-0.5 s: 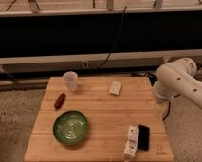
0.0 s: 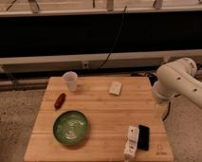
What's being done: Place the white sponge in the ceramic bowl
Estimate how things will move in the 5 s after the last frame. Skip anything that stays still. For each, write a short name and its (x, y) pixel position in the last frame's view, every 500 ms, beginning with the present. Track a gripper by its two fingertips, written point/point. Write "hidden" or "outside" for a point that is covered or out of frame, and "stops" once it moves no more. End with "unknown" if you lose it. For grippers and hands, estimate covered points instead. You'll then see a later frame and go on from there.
robot's right gripper: (156, 117)/(150, 94) (156, 117)/(150, 94) (156, 117)/(150, 94) (151, 110)/(145, 88) (148, 104)/(141, 84) (143, 99)/(136, 80) (140, 97)/(134, 79) (137, 96)/(130, 78) (133, 95)/(126, 78) (128, 94)/(120, 78) (123, 96)/(115, 81)

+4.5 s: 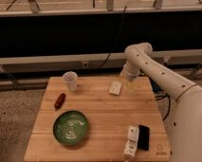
robot's right gripper: (128, 94)/(120, 78) (123, 96)/(115, 81) (122, 97)/(114, 82) (122, 98)/(113, 84) (122, 99)/(113, 85) (122, 100)/(113, 86) (122, 100)/(113, 87) stops

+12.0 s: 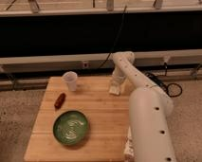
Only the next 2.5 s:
robot's right gripper: (120, 94)/(110, 87) (116, 92)/(114, 90) stops

